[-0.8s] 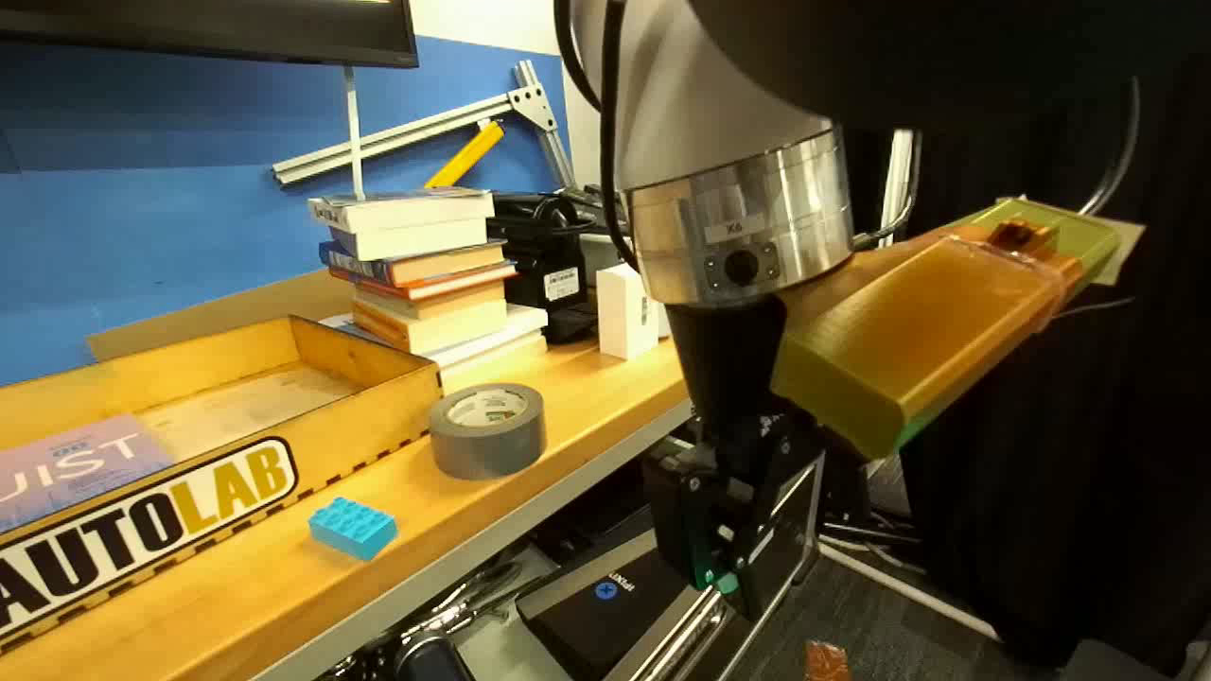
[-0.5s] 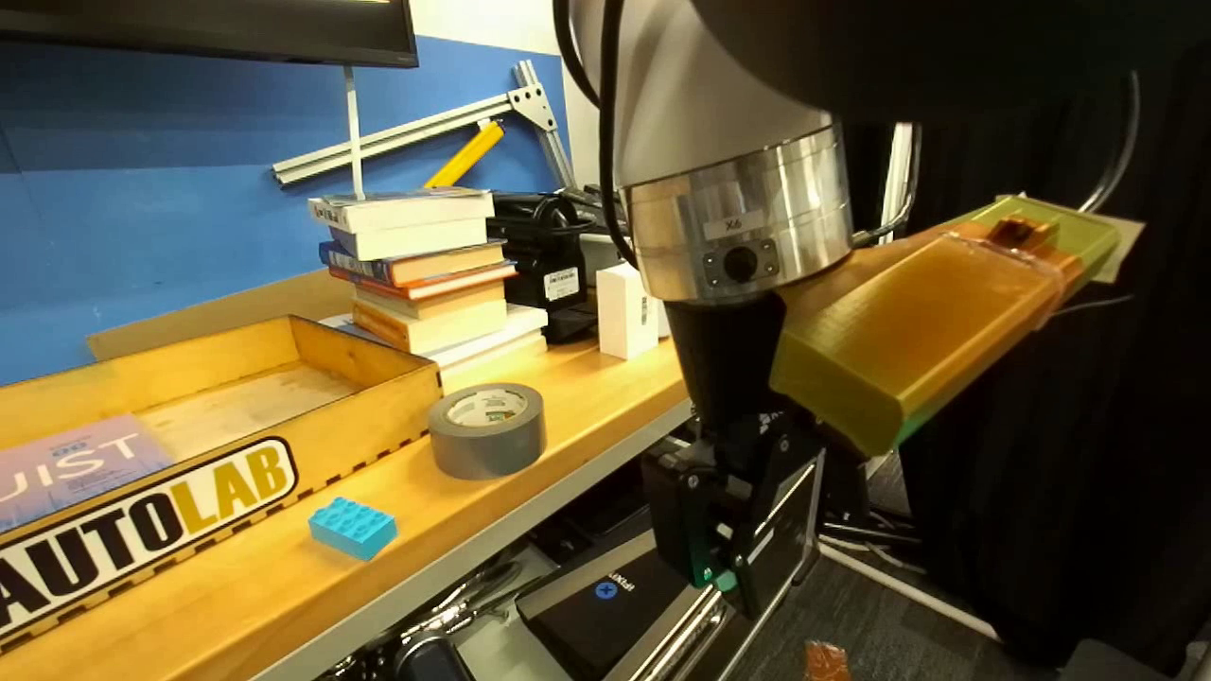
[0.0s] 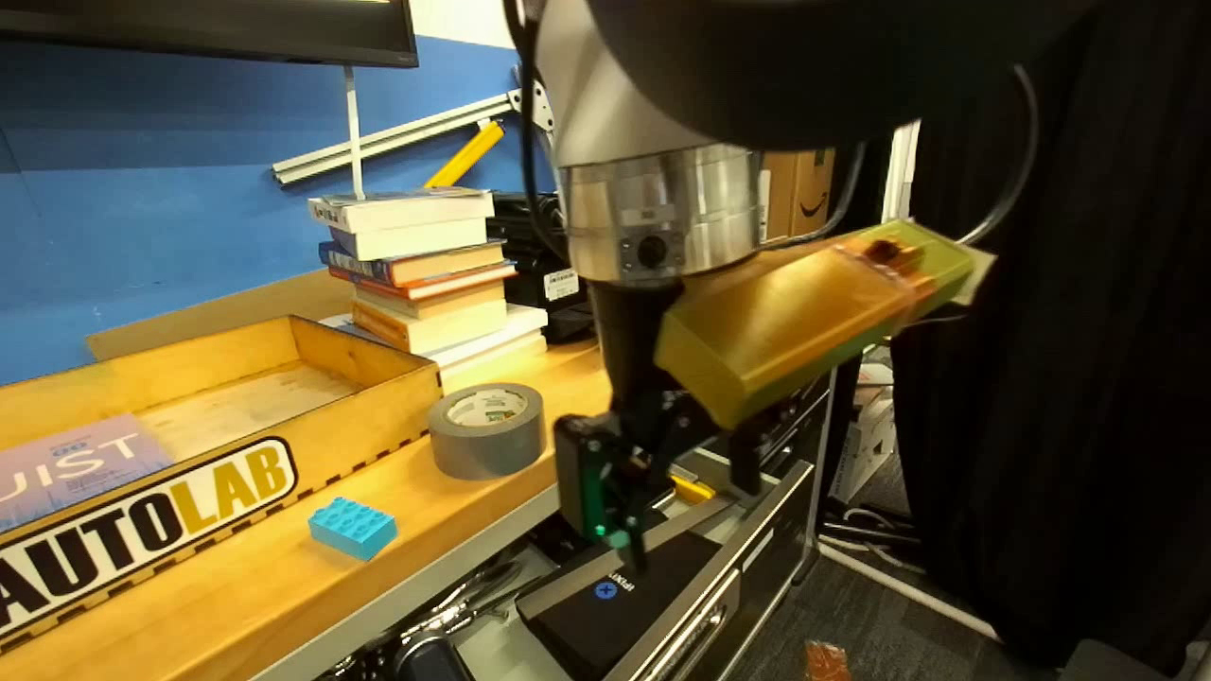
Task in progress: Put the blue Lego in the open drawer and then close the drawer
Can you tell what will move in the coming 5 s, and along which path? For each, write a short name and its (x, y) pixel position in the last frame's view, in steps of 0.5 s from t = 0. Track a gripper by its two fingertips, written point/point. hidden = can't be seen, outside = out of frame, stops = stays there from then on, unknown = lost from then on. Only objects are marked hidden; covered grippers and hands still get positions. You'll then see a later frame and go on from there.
blue Lego brick: (352, 528) (352, 528) (346, 525) (329, 516) (330, 516) (333, 513) (430, 571) (534, 633) (618, 608) (631, 603) (629, 594)
gripper: (739, 486)/(637, 558) (498, 489)/(385, 551) (388, 531)/(272, 608) (382, 481)/(278, 548) (387, 471)/(288, 535) (369, 500)/(304, 543) (389, 532)/(346, 561) (528, 630)/(486, 661) (646, 575)/(606, 589) (696, 571)/(602, 600) (774, 675)/outside

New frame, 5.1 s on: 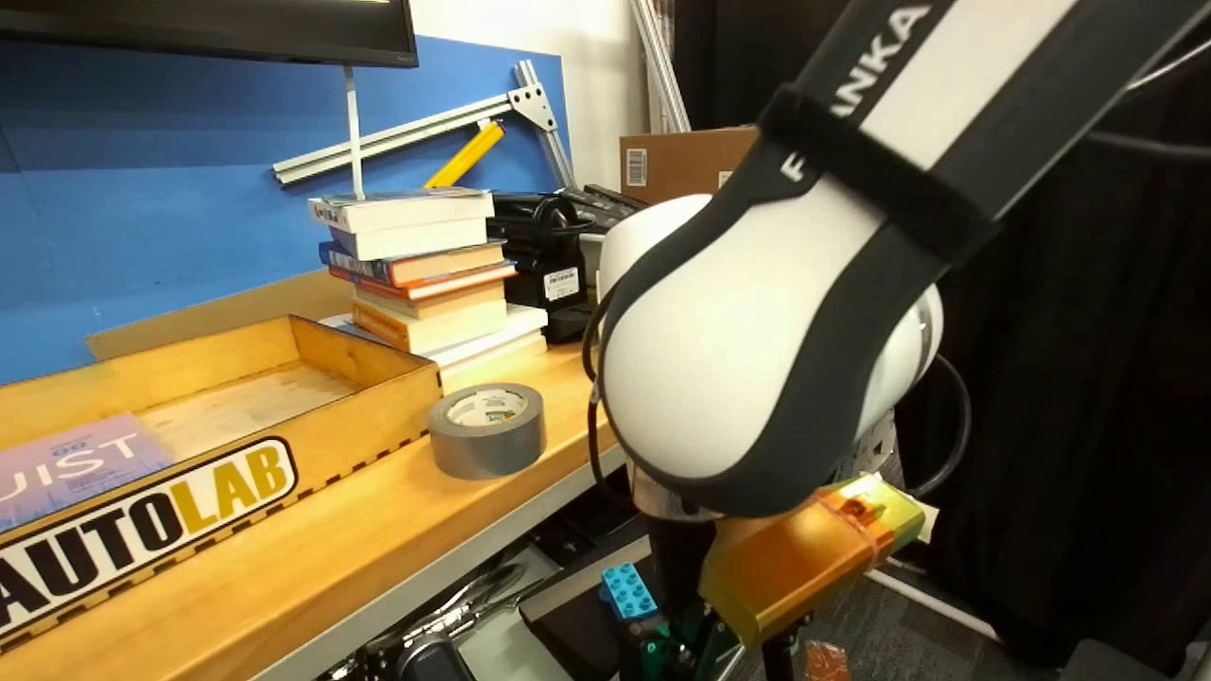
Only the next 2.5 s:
metal tool drawer with black front: (590, 594) (582, 592) (515, 588) (506, 592) (498, 595) (492, 598)
gripper: outside outside (655, 664)/outside (617, 614)/(531, 636) (610, 603)/(510, 637) (600, 599)/outside

